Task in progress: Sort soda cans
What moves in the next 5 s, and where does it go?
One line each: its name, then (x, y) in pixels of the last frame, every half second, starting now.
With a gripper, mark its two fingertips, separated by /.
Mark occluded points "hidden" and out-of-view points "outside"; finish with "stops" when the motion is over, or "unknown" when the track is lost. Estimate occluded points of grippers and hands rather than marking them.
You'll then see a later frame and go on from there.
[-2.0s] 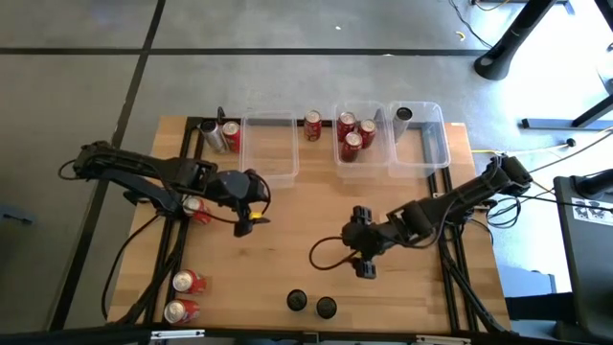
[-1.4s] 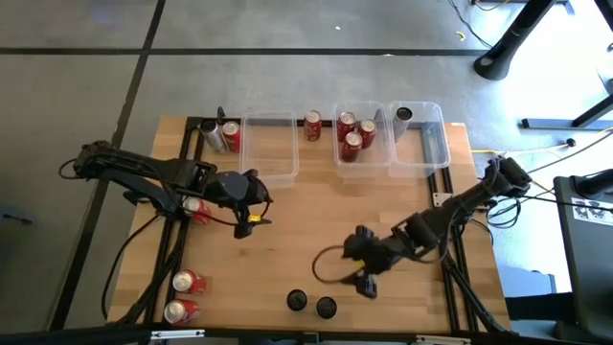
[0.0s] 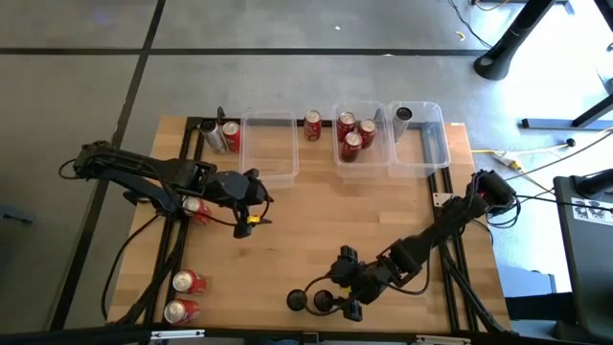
silver can with black top: (324, 301) (321, 287) (322, 288) (324, 296) (327, 303) (327, 302) (327, 301) (326, 297) (330, 289) (350, 250) (379, 189)
robot's right gripper: (325, 299)/(326, 275) (323, 287)/(325, 262) (326, 290)/(327, 265) (327, 306)/(326, 280) (323, 310)/(323, 285) (325, 311)/(324, 285) (327, 310)/(327, 284) (324, 307)/(324, 282) (320, 303)/(320, 284) (336, 247)/(340, 230) (376, 141)/(390, 131)

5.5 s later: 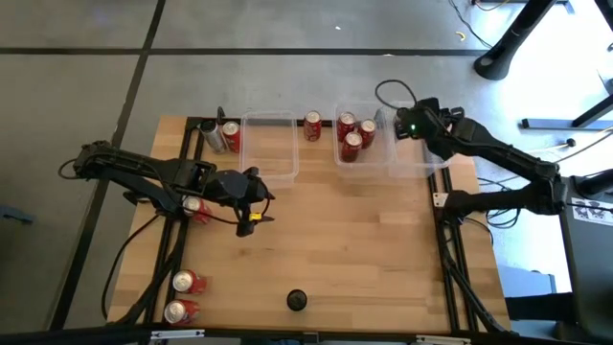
silver can with black top: (408, 129) (411, 130) (408, 138) (405, 141) stops
robot's left gripper: (275, 199)/(274, 218) (275, 199)/(274, 218) (275, 199)/(274, 218) (276, 199)/(275, 218) (276, 199)/(275, 218) (277, 199)/(275, 219) (280, 202)/(279, 226) (285, 249)/(279, 274) (297, 278)/(289, 306) (299, 283)/(291, 310) (304, 284)/(295, 311)
robot's right gripper: (415, 114)/(431, 111) (409, 118)/(423, 116) (399, 127)/(413, 126) (396, 133)/(409, 133) (391, 128)/(408, 125) (385, 123)/(399, 119) (362, 156)/(370, 144) (354, 214)/(356, 196) (349, 245)/(350, 225) (350, 252)/(351, 232) (349, 253)/(351, 233)

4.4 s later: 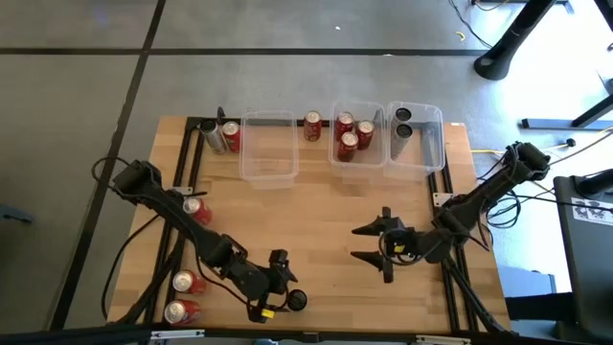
silver can with black top: (297, 300) (297, 300) (298, 299) (299, 297) (317, 264) (327, 245) stops
robot's left gripper: (298, 282)/(290, 309) (304, 286)/(294, 313) (304, 284)/(296, 309) (305, 286)/(300, 304) (323, 243)/(323, 260) (330, 232)/(332, 248) (330, 234)/(331, 253) (320, 231)/(320, 252) (304, 229)/(306, 249) (310, 227)/(312, 246) (316, 226)/(317, 245)
robot's right gripper: (350, 252)/(352, 232) (350, 253)/(351, 233) (348, 254)/(350, 234) (349, 255)/(350, 235) (349, 259)/(349, 239) (346, 250)/(350, 231) (346, 250)/(350, 231) (348, 255)/(351, 236) (337, 259)/(342, 240) (333, 260)/(338, 241) (327, 253)/(335, 230)

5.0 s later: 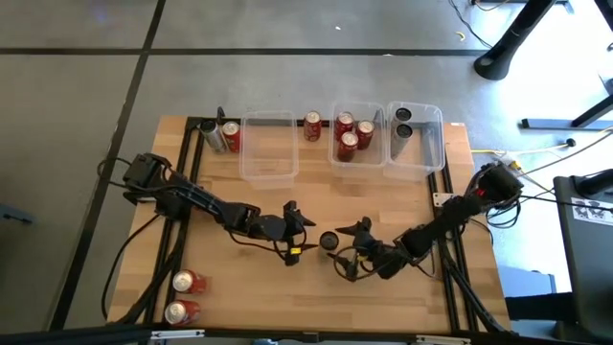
silver can with black top: (329, 246) (329, 246) (329, 246) (359, 209) (388, 172) (392, 168) (396, 164) (400, 159) stops
robot's left gripper: (316, 226)/(317, 245) (318, 230)/(319, 249) (318, 230)/(319, 249) (304, 227)/(305, 247) (299, 223)/(301, 243) (300, 222)/(302, 242) (299, 222)/(301, 242) (299, 223)/(301, 243) (299, 223)/(301, 243) (298, 223)/(301, 243) (284, 205)/(289, 224)
robot's right gripper: (327, 253)/(335, 230) (319, 254)/(326, 231) (320, 249)/(324, 233) (331, 236)/(336, 220) (383, 168)/(395, 156) (405, 130)/(422, 126) (401, 127)/(417, 125) (393, 141)/(407, 141) (389, 142)/(408, 143) (388, 139)/(405, 139) (377, 129)/(393, 123)

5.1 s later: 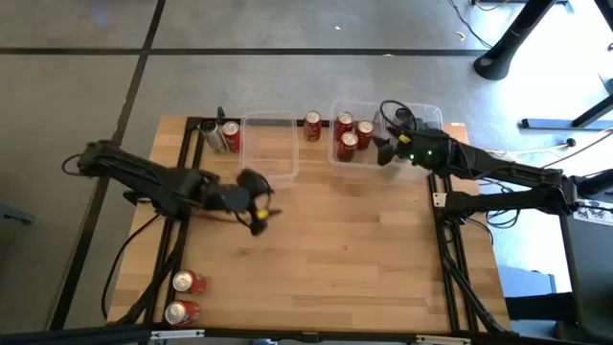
silver can with black top: (214, 136) (214, 136) (214, 136) (214, 136) (214, 136) (214, 136) (214, 136) (213, 136) (214, 141) (220, 158) (238, 201)
robot's left gripper: (275, 191)/(281, 209) (224, 139)/(240, 148) (207, 123)/(225, 130) (200, 120)/(218, 124) (202, 120)/(219, 124) (201, 125)/(218, 130) (205, 126)/(221, 131) (206, 126)/(219, 132) (199, 127)/(213, 135) (211, 138)/(222, 150) (229, 178)/(236, 192)
robot's right gripper: (373, 135)/(387, 128) (351, 165)/(362, 153) (345, 173)/(356, 159) (342, 176)/(353, 162) (341, 176)/(352, 163) (341, 176)/(352, 163) (341, 177)/(352, 163) (341, 177)/(352, 163) (341, 177)/(352, 163) (341, 185)/(350, 169) (347, 225)/(351, 206)

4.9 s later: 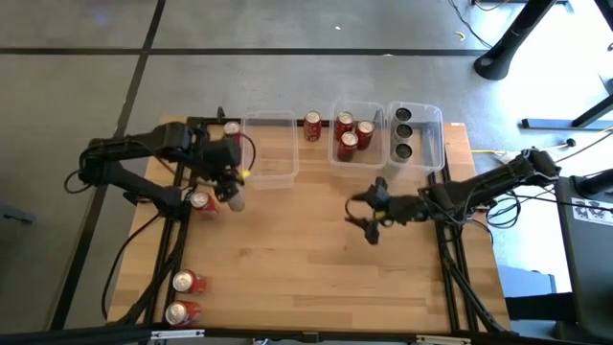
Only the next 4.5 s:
silver can with black top: (230, 194) (273, 233) (307, 255) (317, 261) (318, 268) (319, 264) (320, 260) (316, 257) (311, 255) (306, 252)
robot's left gripper: (224, 171)/(232, 185) (269, 209)/(271, 226) (307, 235)/(307, 252) (312, 239)/(312, 257) (314, 243)/(313, 260) (318, 241)/(317, 259) (324, 244)/(323, 262) (310, 238)/(309, 255) (307, 229)/(305, 247) (307, 227)/(305, 249)
robot's right gripper: (344, 217)/(349, 199) (347, 254)/(352, 234) (345, 256)/(353, 238) (333, 266)/(341, 247) (329, 276)/(332, 260) (329, 262)/(329, 259) (328, 258)/(329, 258) stops

